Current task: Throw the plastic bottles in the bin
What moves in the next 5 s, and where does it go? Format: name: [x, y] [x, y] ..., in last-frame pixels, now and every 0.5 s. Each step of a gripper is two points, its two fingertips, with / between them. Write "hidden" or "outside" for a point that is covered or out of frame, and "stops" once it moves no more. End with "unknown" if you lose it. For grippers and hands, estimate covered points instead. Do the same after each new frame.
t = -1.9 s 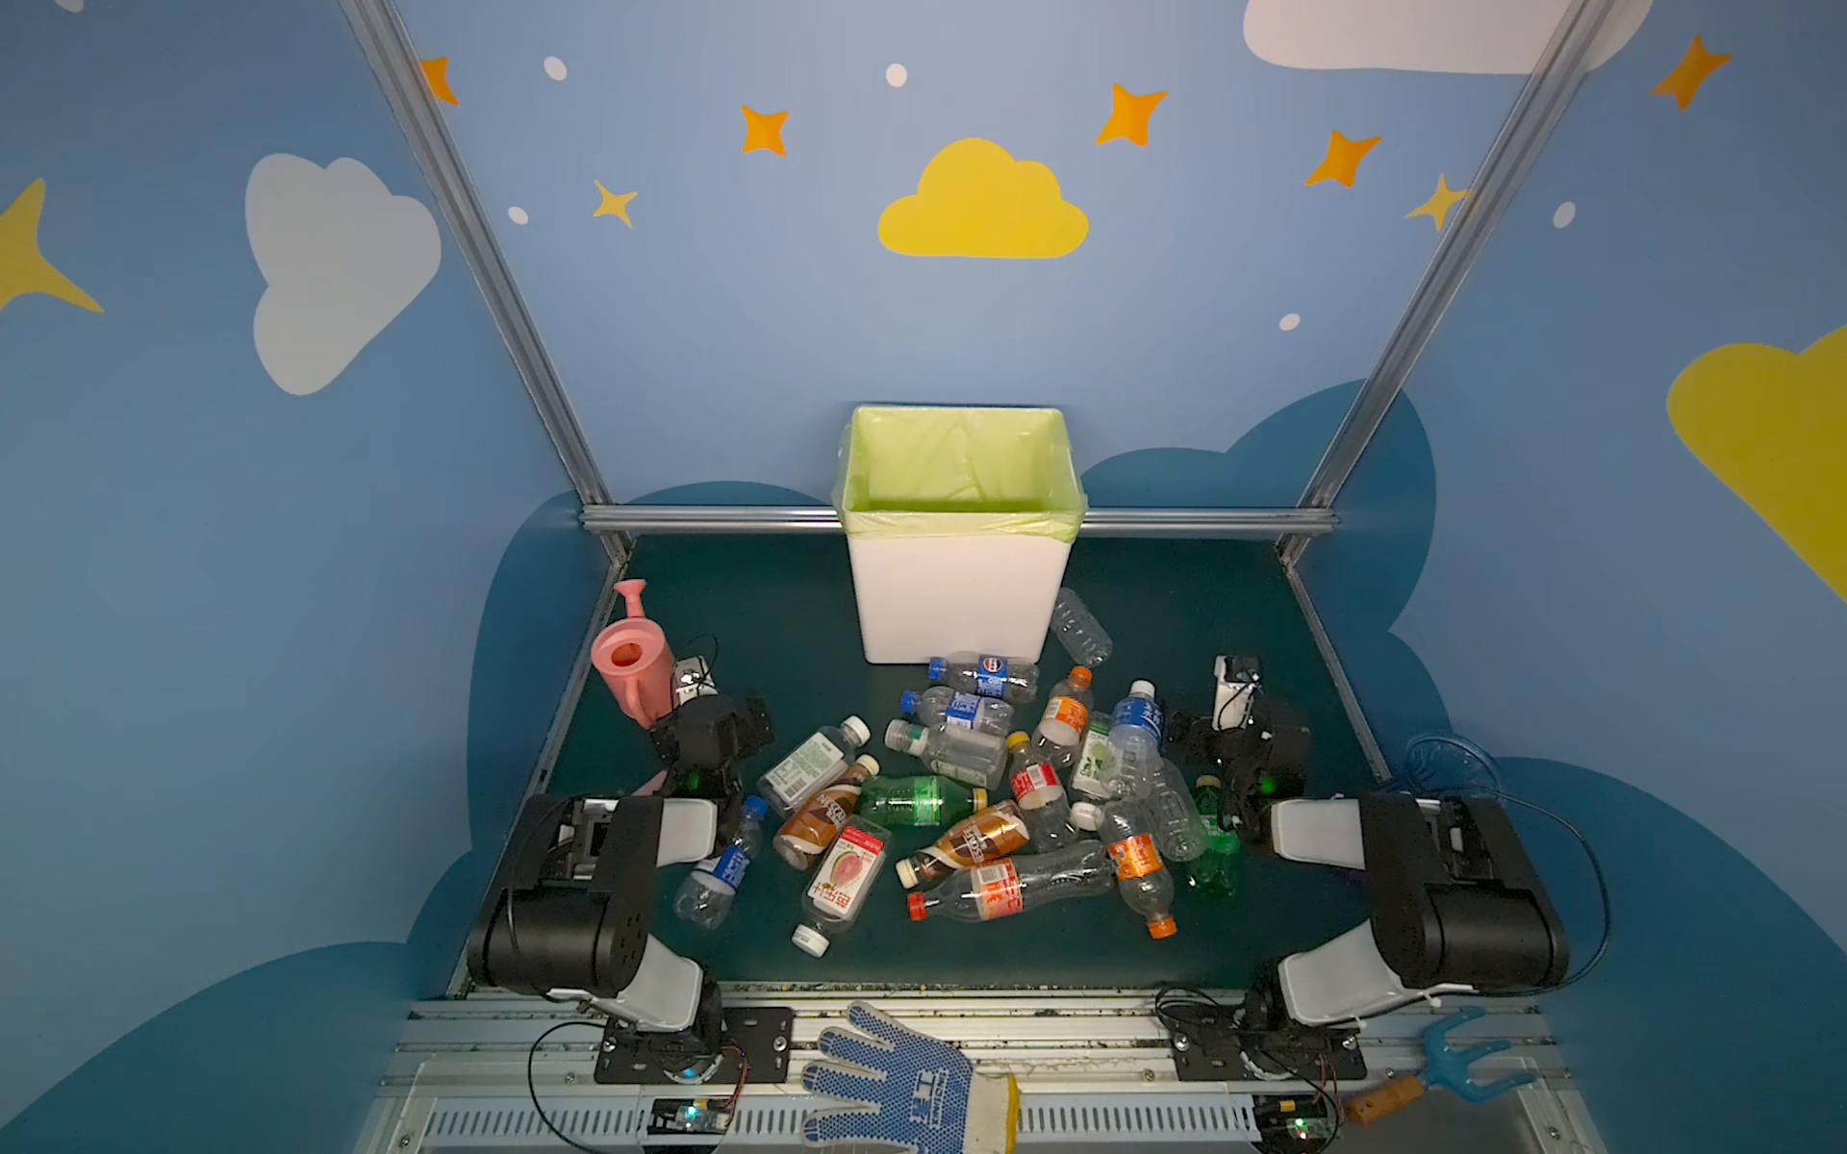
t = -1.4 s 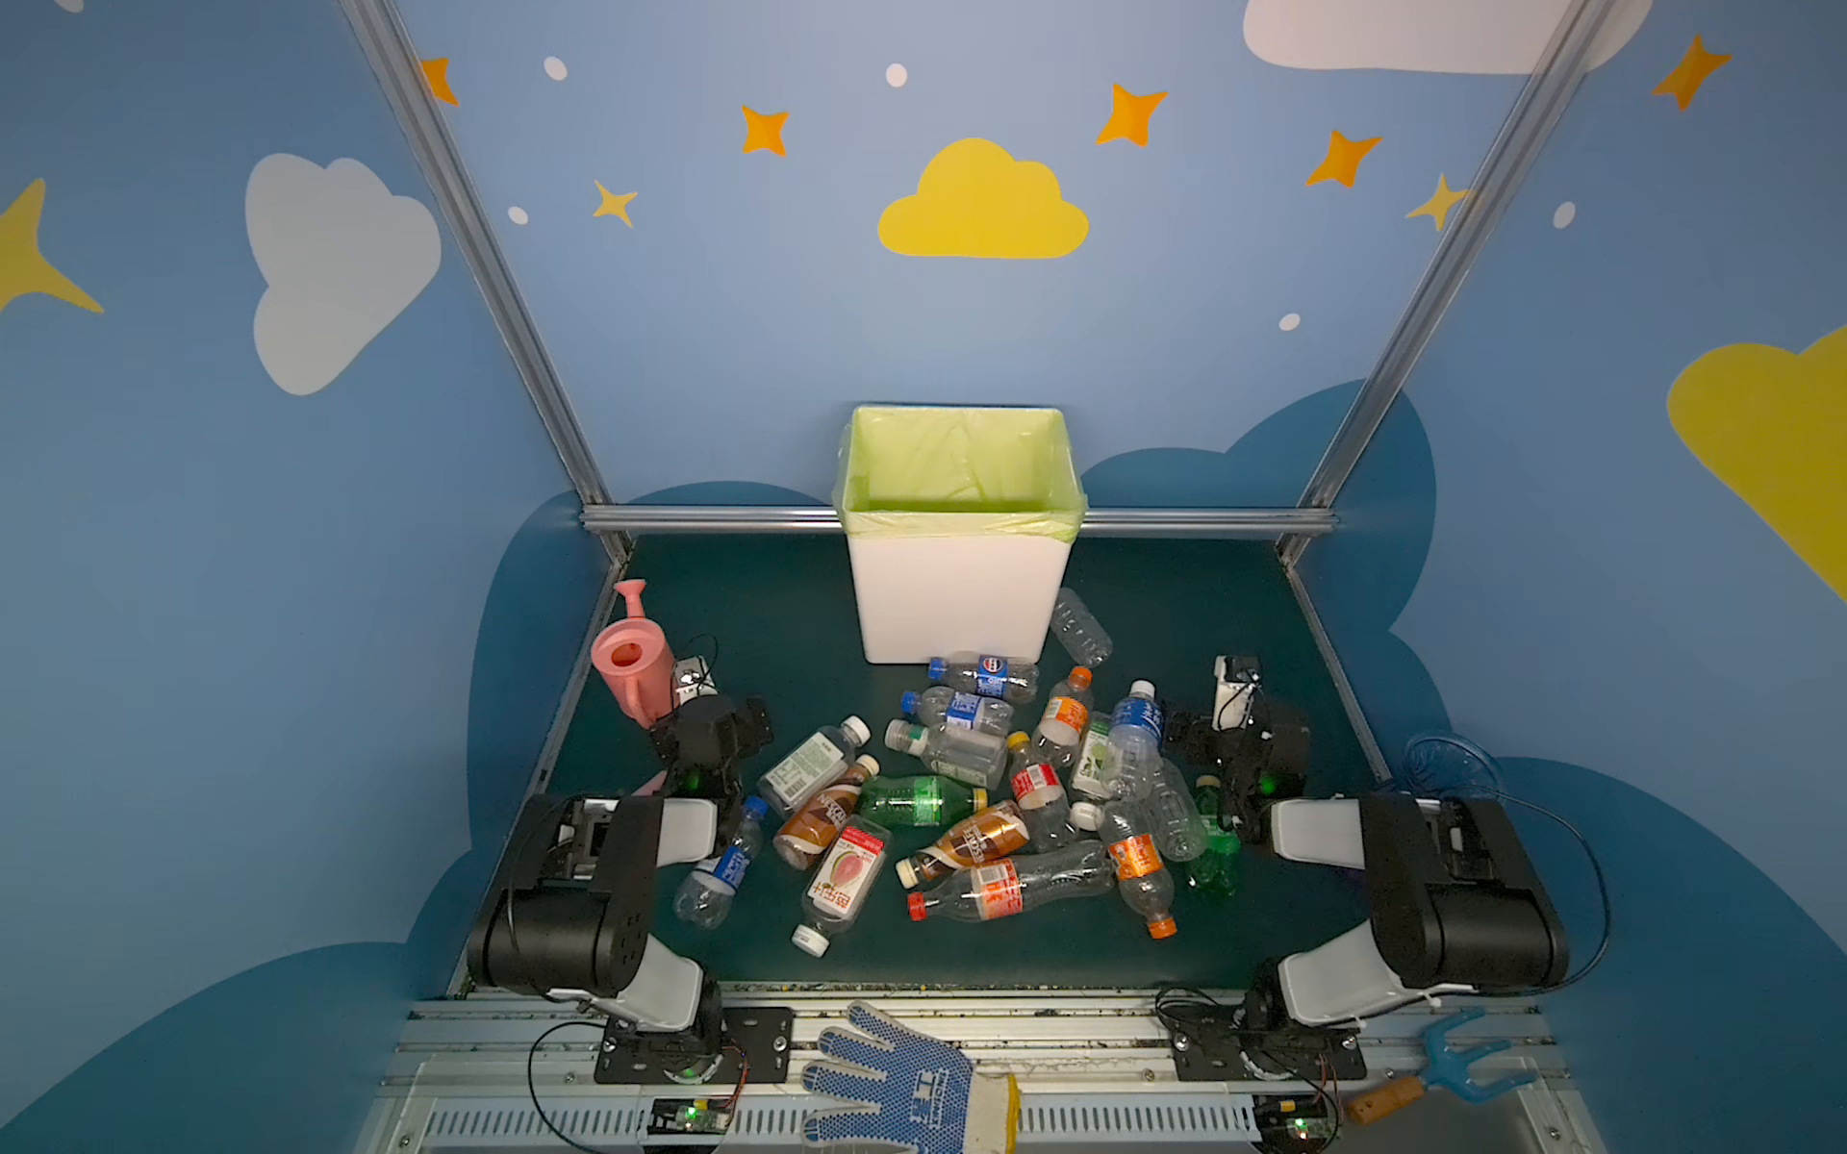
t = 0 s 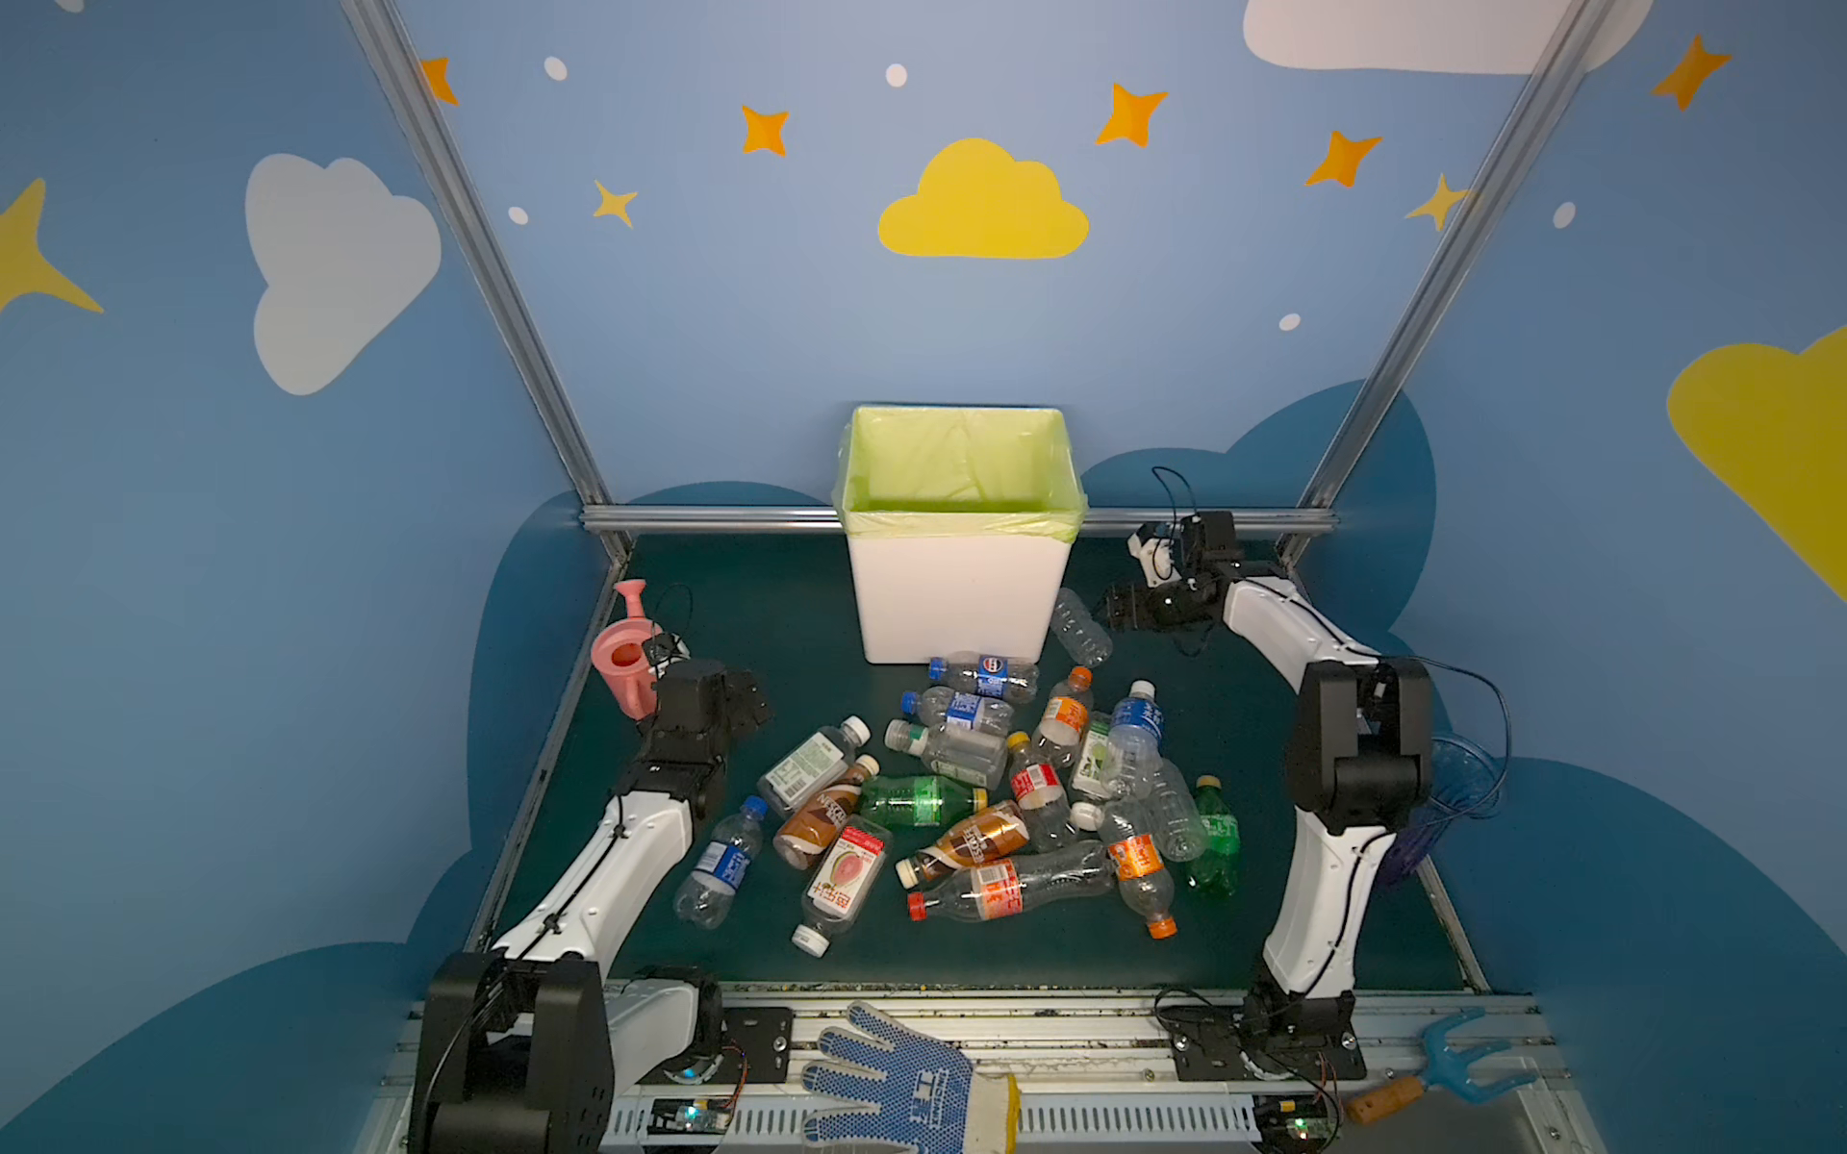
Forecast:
small clear bottle: [1079, 623] [1080, 623] [1083, 623] [1104, 598] [1166, 496] hidden hidden hidden hidden hidden hidden
left gripper: [750, 678]/[765, 715] [757, 689]/[774, 728] [759, 692]/[776, 730] [758, 693]/[776, 730] [756, 697]/[776, 734] [753, 703]/[774, 741] [751, 710]/[771, 747] [764, 740]/[782, 774] [763, 792]/[789, 817] [733, 834]/[785, 837] [721, 851]/[779, 840]
right gripper: [1114, 591]/[1108, 623] [1068, 598]/[1096, 624] [1063, 612]/[1106, 625] [1084, 591]/[1123, 606] [1158, 491]/[1168, 537] [1149, 464]/[1163, 522] [1141, 438]/[1159, 508] [1179, 573]/[1175, 616] [1225, 650]/[1208, 690] [1247, 669]/[1224, 710] [1252, 669]/[1229, 710]

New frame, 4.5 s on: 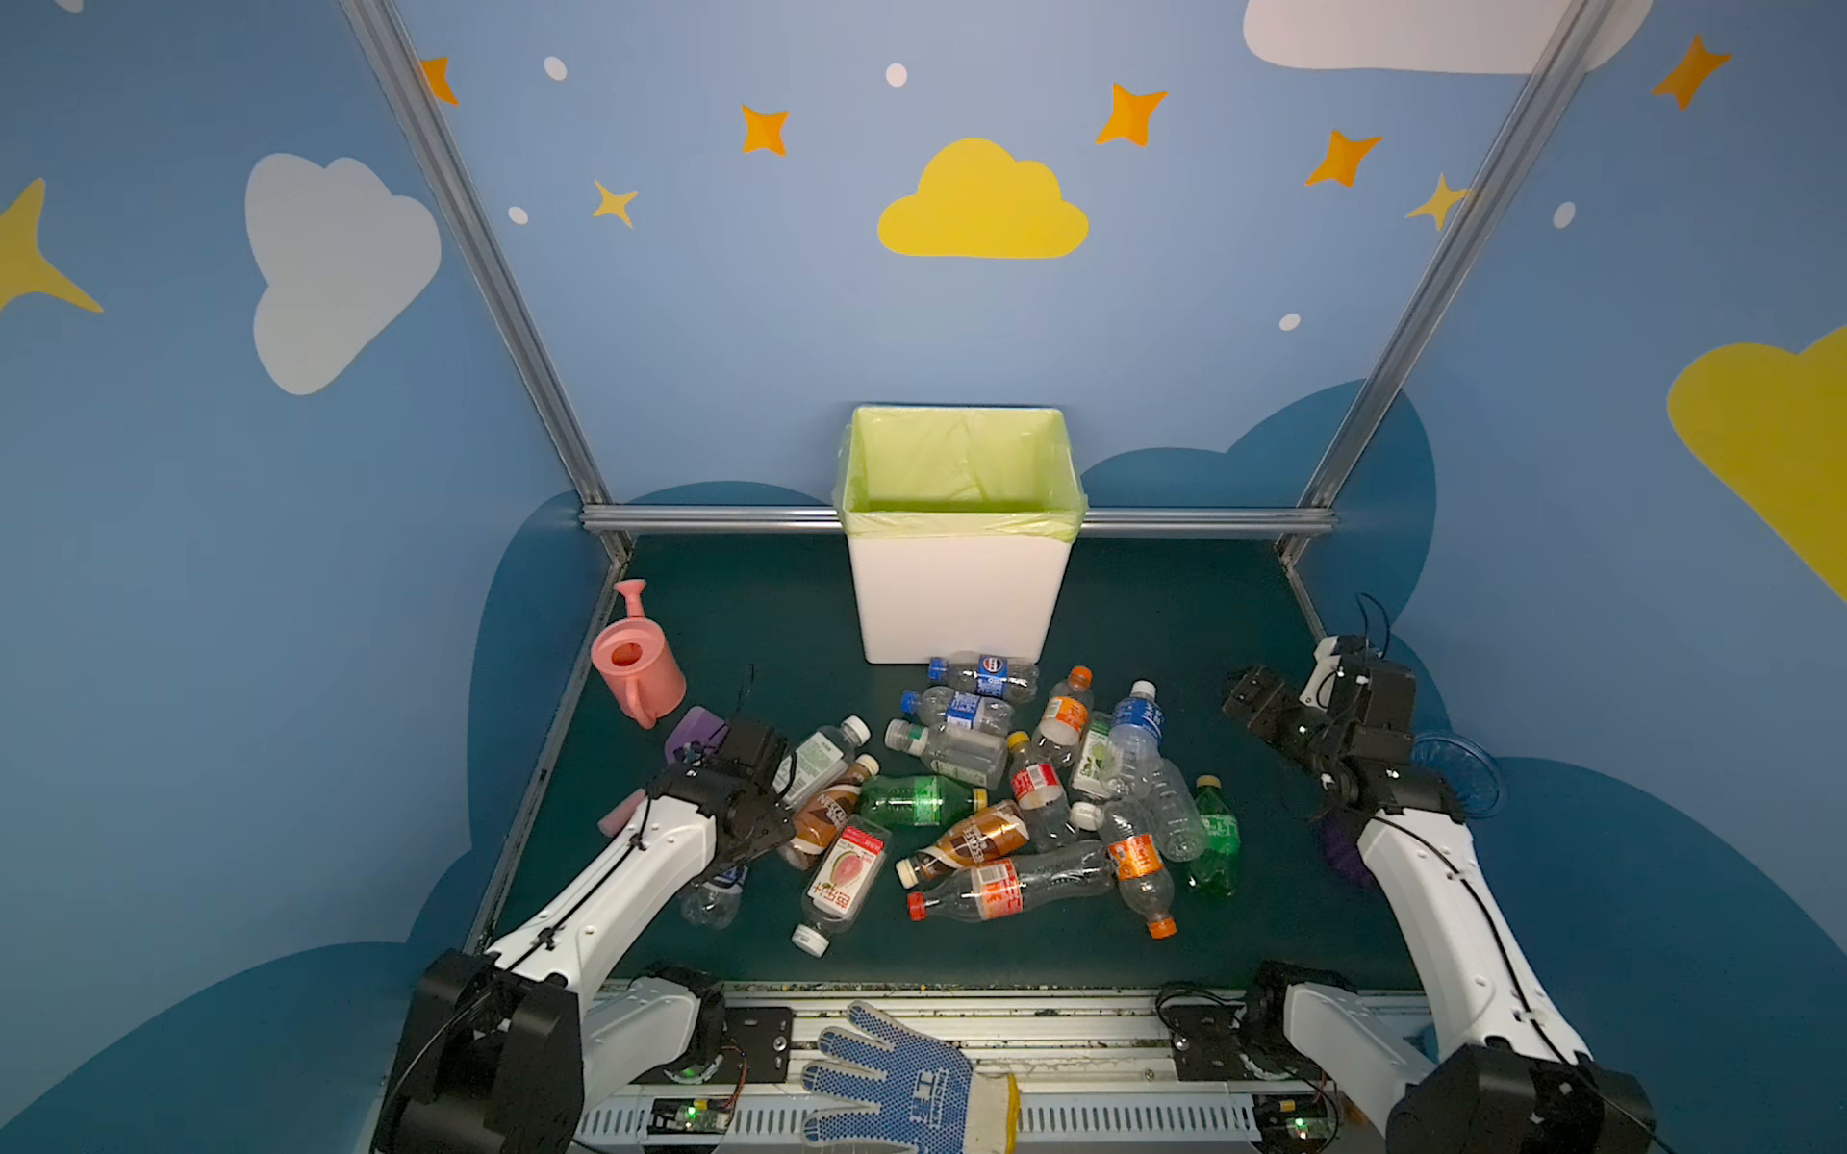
blue-capped bottle with blue label: [724, 865] [736, 865] [753, 857] [683, 648] [642, 453] [1007, 462] hidden hidden hidden hidden hidden
left gripper: [733, 834]/[785, 837] [721, 851]/[779, 840] [724, 863]/[782, 840] [683, 639]/[731, 674] [665, 427]/[704, 512] [975, 384]/[998, 401] [961, 427]/[959, 485] [885, 524]/[884, 589] [796, 624]/[809, 678] [786, 636]/[801, 688] [781, 642]/[796, 693]
right gripper: [1247, 669]/[1224, 710] [1252, 669]/[1229, 710] [1255, 675]/[1232, 713] [1269, 677]/[1244, 714] [1282, 679]/[1257, 717] [1299, 698]/[1273, 733] [1282, 713]/[1258, 747] [1233, 707]/[1212, 743] [1170, 693]/[1160, 731] [1136, 698]/[1153, 733] [1124, 700]/[1157, 720]

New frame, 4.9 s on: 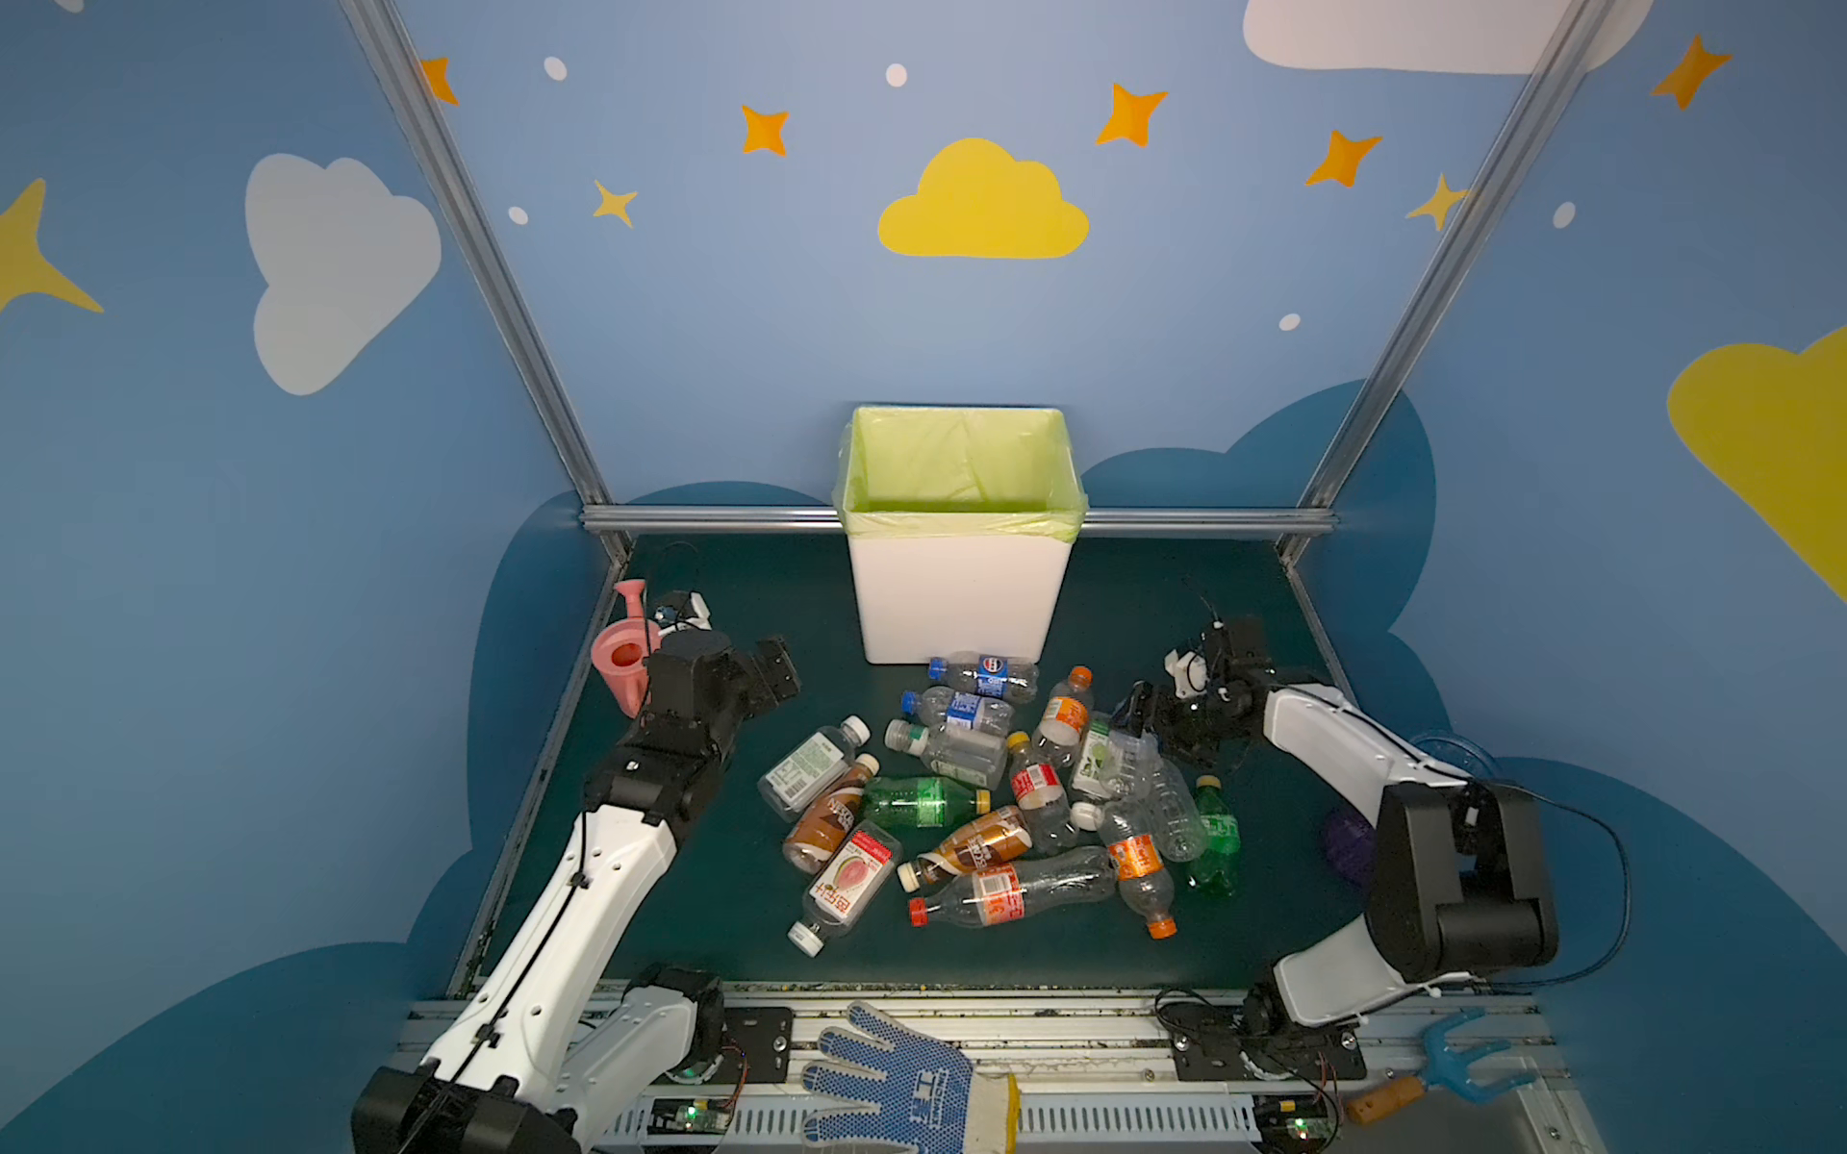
white-capped bottle with blue label: [1137, 736] [1132, 704] [1244, 433] [978, 441] hidden hidden hidden hidden hidden hidden hidden
square bottle with white label: [811, 767] [811, 767] [811, 767] [811, 767] [811, 767] [811, 767] [811, 767] [799, 757] [791, 747] [791, 747] [791, 723]
left gripper: [782, 640]/[797, 692] [777, 648]/[794, 695] [774, 666]/[794, 713] [779, 681]/[797, 727] [796, 686]/[807, 735] [829, 722]/[846, 760] [815, 735]/[846, 764] [790, 734]/[831, 752] [770, 730]/[822, 741] [768, 730]/[822, 739] [762, 714]/[820, 717]
right gripper: [1126, 707]/[1157, 727] [1121, 680]/[1157, 701] [1224, 421]/[1255, 485] [987, 395]/[1010, 441] [1152, 371]/[1175, 452] [1187, 592]/[1173, 638] [1219, 652]/[1199, 692] [1225, 657]/[1203, 695] [1229, 661]/[1206, 699] [1229, 672]/[1206, 709] [1240, 678]/[1217, 712]

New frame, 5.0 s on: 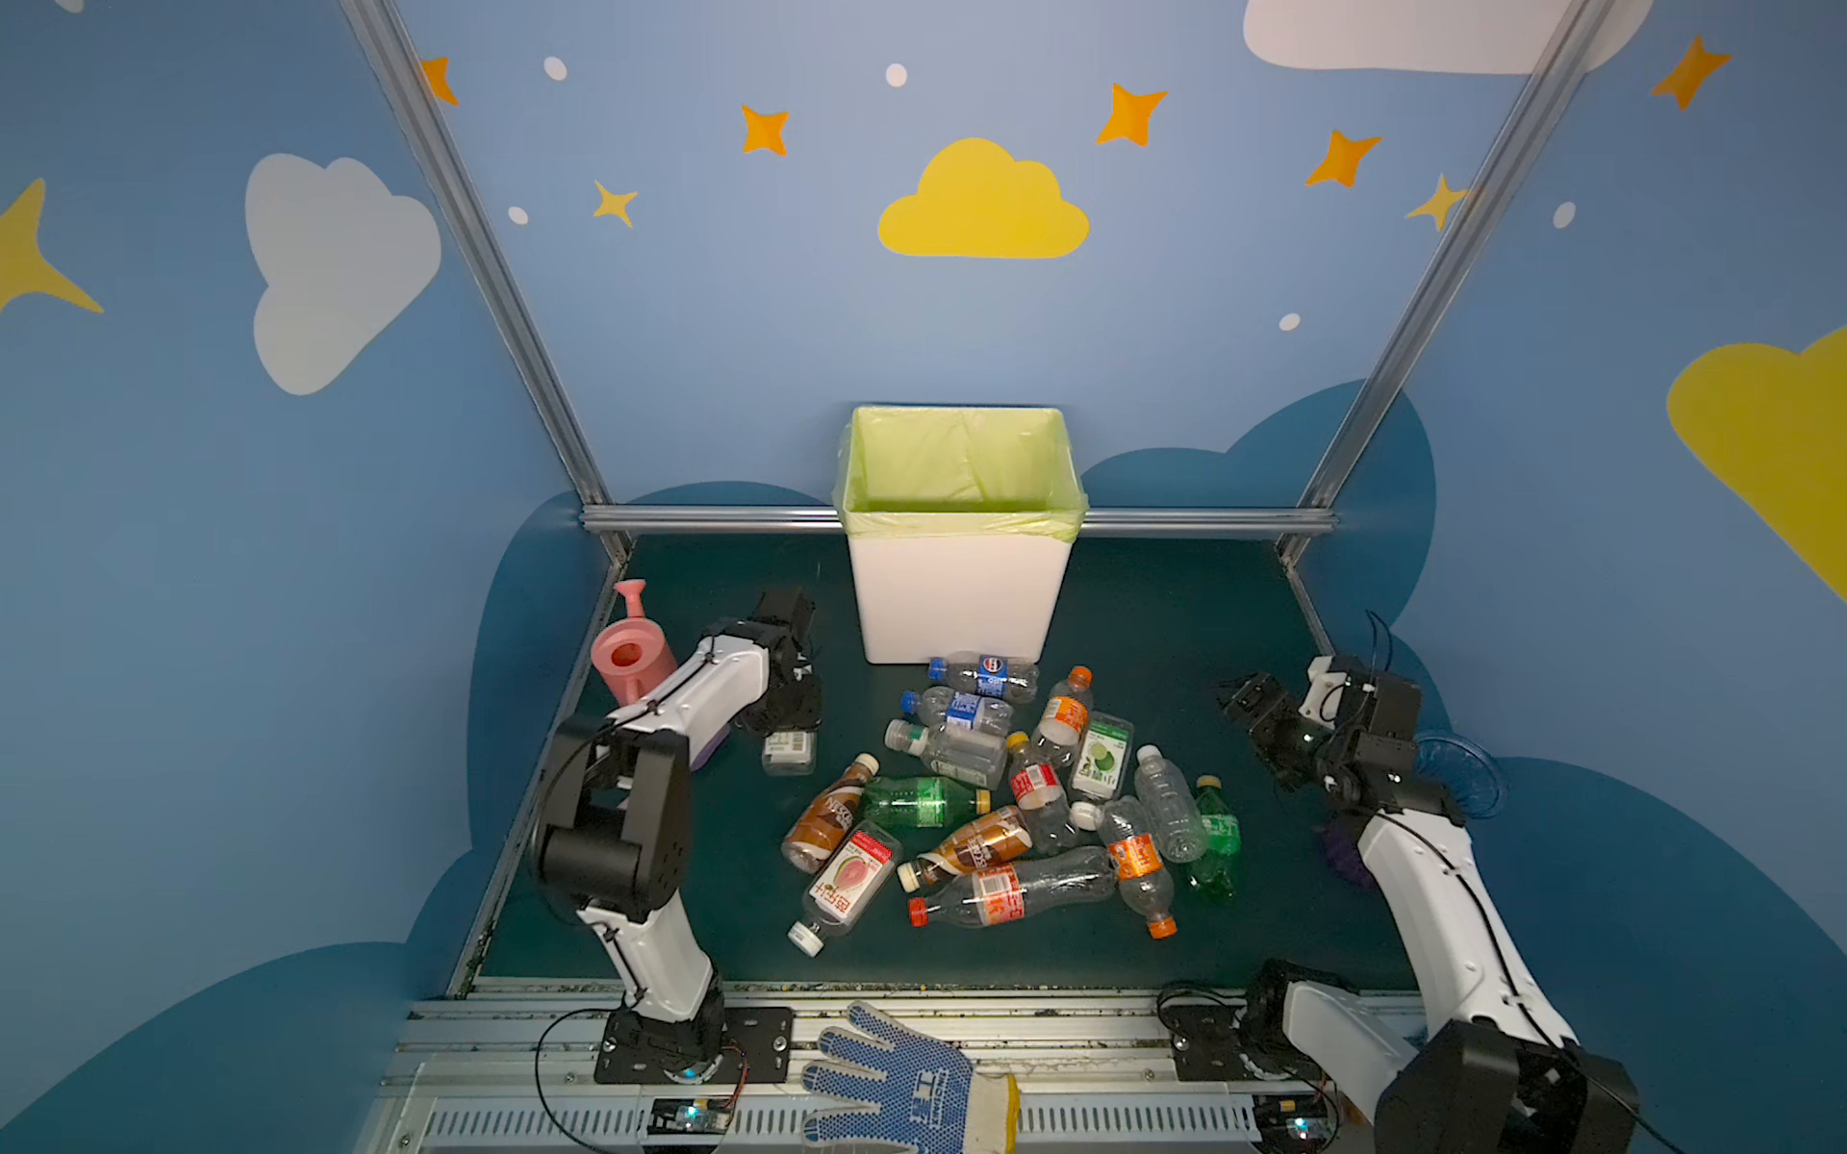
square bottle with white label: [791, 721] [667, 323] hidden hidden hidden hidden hidden hidden hidden hidden hidden
green bottle with yellow cap: [1212, 840] [1212, 840] [1212, 840] [1212, 840] [1212, 840] [1208, 839] [1205, 837] [1206, 810] [1233, 695] [1234, 497] [1224, 346]
left gripper: [762, 713]/[820, 715] [710, 320]/[713, 421] [938, 412]/[944, 474] [947, 488]/[939, 556] [840, 617]/[845, 678] [821, 633]/[825, 693] [816, 636]/[823, 695] [812, 640]/[821, 697] [801, 655]/[812, 708] [801, 674]/[814, 724] [804, 695]/[817, 744]
right gripper: [1241, 678]/[1218, 713] [1273, 681]/[1250, 715] [1280, 702]/[1257, 735] [1270, 737]/[1247, 766] [1227, 788]/[1235, 837] [1203, 803]/[1227, 850] [1201, 813]/[1227, 855] [1205, 795]/[1230, 832] [1243, 686]/[1261, 726] [1248, 493]/[1268, 553] [1151, 382]/[1176, 446]

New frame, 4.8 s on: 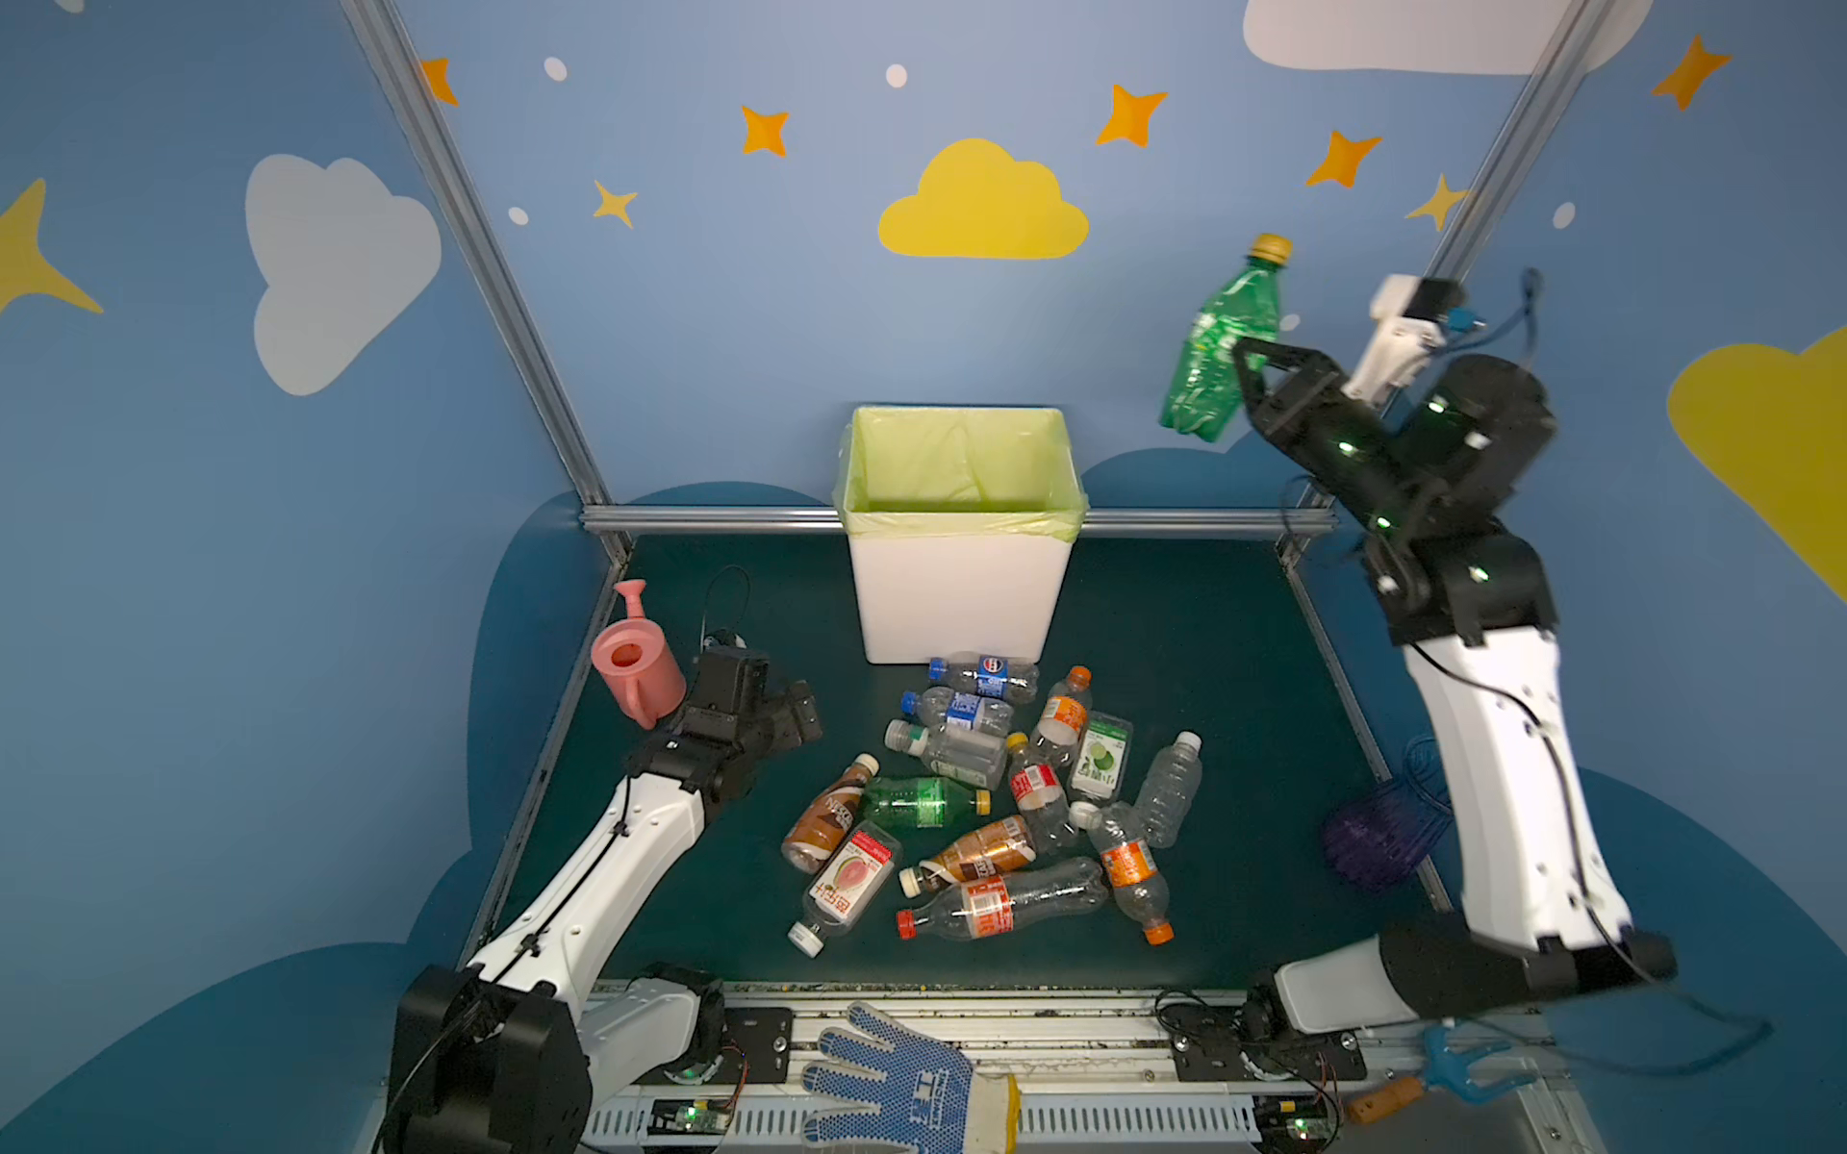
brown coffee bottle: [828, 816] [828, 816] [828, 816] [828, 816] [823, 813] [817, 806] [812, 791] [746, 504] [947, 433] hidden hidden
orange-capped bottle with orange label: [1131, 871] [1146, 860] [1164, 851] stops
left gripper: [805, 687]/[820, 736] [802, 707]/[814, 756] [835, 750]/[843, 797] [835, 774]/[856, 810] [817, 784]/[857, 806] [802, 788]/[853, 801] [788, 776]/[842, 783] [767, 480]/[782, 555] [967, 384]/[978, 430] [941, 387]/[923, 473] [896, 579]/[892, 642]
right gripper: [1238, 343]/[1264, 424] [1022, 439]/[1045, 479] [1141, 581]/[1131, 623] [1199, 683]/[1178, 722] [1208, 713]/[1188, 750] [1211, 719]/[1191, 754] [1214, 726]/[1194, 760] [1226, 725]/[1204, 759] [1238, 718]/[1215, 753] [1241, 733]/[1218, 767] [1235, 745]/[1214, 779]

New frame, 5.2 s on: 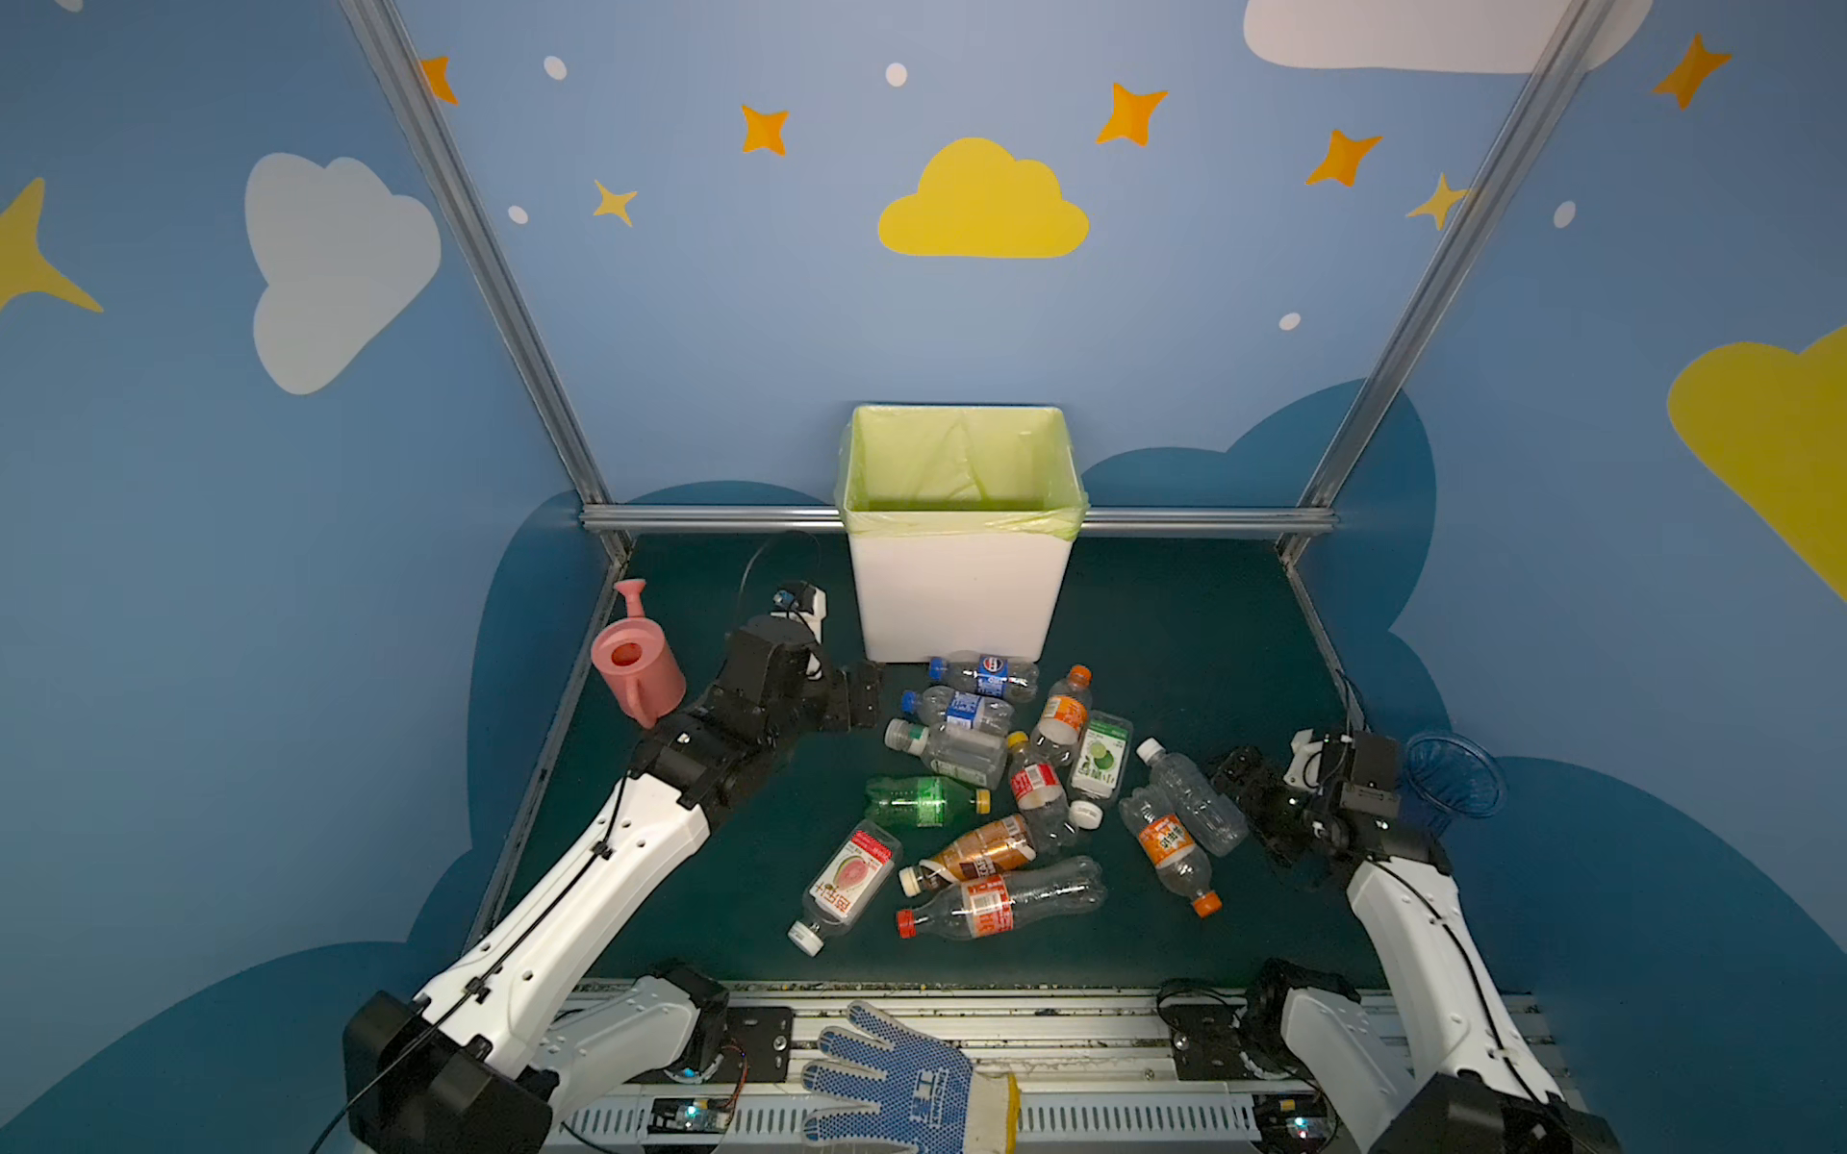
square bottle with red label: [849, 883] [849, 883] [846, 889] [846, 889] [843, 762] [791, 387] hidden hidden hidden hidden hidden
left gripper: [874, 669]/[877, 721] [872, 808]/[883, 854] [828, 865]/[880, 877] [820, 871]/[877, 877] [814, 756]/[874, 762] [844, 366]/[845, 463] [983, 429]/[985, 486] [968, 386]/[949, 482] [868, 582]/[866, 654] [813, 662]/[822, 720] [800, 685]/[811, 738]
right gripper: [1232, 750]/[1212, 785] [1229, 753]/[1209, 788] [1232, 744]/[1212, 779] [1232, 744]/[1212, 779] [1229, 741]/[1206, 773] [1233, 713]/[1210, 748] [1241, 722]/[1218, 757] [1235, 739]/[1210, 771] [1188, 742]/[1179, 776] [1165, 756]/[1199, 781] [1160, 764]/[1206, 777]

